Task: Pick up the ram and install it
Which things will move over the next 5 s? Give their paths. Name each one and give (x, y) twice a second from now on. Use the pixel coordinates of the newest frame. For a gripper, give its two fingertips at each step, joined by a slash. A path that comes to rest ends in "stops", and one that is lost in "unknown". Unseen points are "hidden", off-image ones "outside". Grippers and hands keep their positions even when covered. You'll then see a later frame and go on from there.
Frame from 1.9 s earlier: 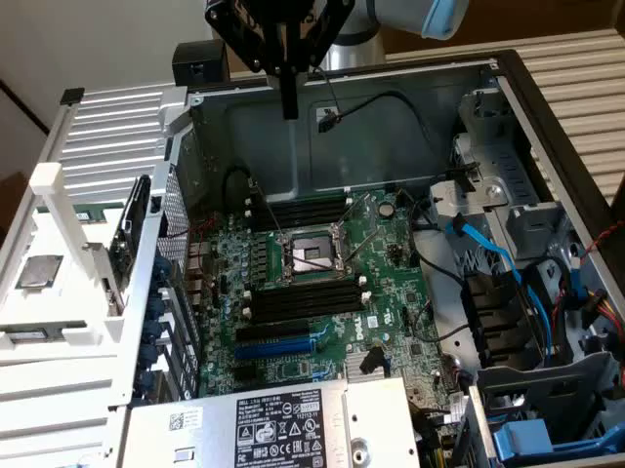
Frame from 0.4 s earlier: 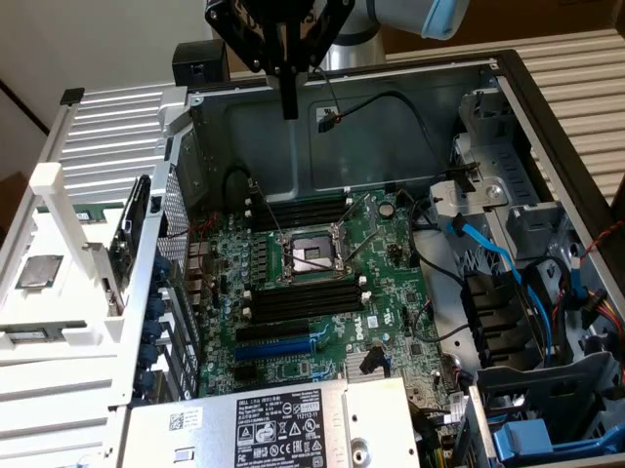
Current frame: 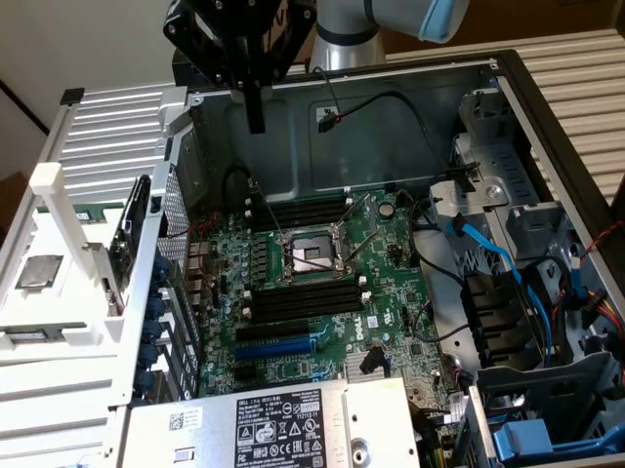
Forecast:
black two-finger gripper: (254, 134)/(262, 133) (232, 140)/(239, 139) (201, 146)/(209, 145) (165, 153)/(173, 152) (136, 158)/(144, 157) (109, 164)/(116, 163) (84, 169)/(92, 168) (61, 175)/(68, 175) (37, 183)/(45, 182) (16, 191)/(22, 189) (0, 197)/(5, 195)

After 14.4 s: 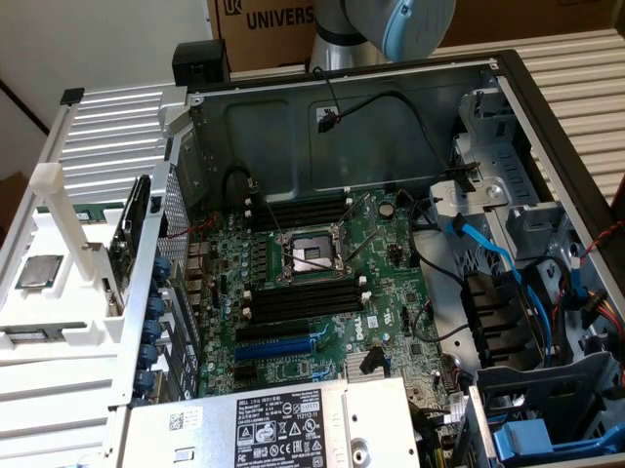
black two-finger gripper: outside outside outside outside outside outside outside outside (6, 272)/(10, 265) (7, 279)/(12, 271) (8, 286)/(12, 279)

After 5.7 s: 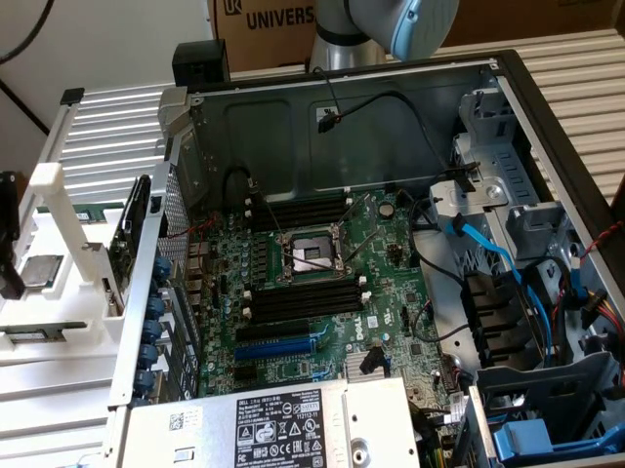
black two-finger gripper: (13, 298)/(18, 291) (19, 308)/(24, 298) (26, 317)/(30, 305) (32, 327)/(36, 312) (38, 335)/(42, 318) (41, 337)/(45, 320) (44, 338)/(48, 322) stops

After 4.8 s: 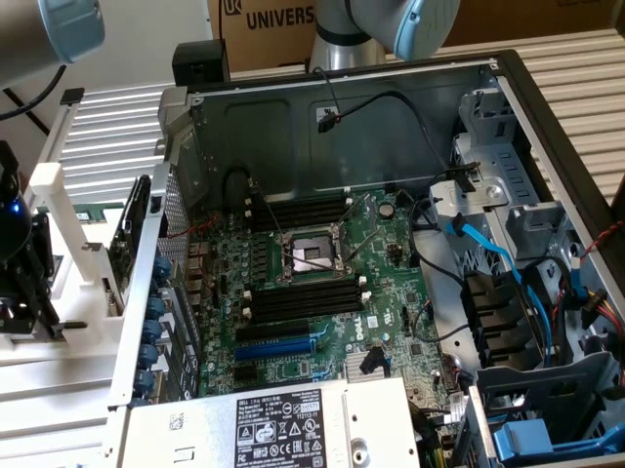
green RAM stick: (42, 332) (42, 332) (41, 332) (39, 328) (34, 319) (27, 308) (13, 284) (4, 266) (1, 255) (0, 234) (0, 211)
black two-finger gripper: (46, 340)/(50, 324) (47, 335)/(49, 330) (46, 334)/(48, 328) (44, 330)/(46, 324) (37, 320)/(40, 315) (30, 310)/(33, 304) (16, 285)/(19, 279) (6, 265)/(8, 259) (1, 253)/(1, 247) (0, 232)/(1, 226) (1, 209)/(2, 203)

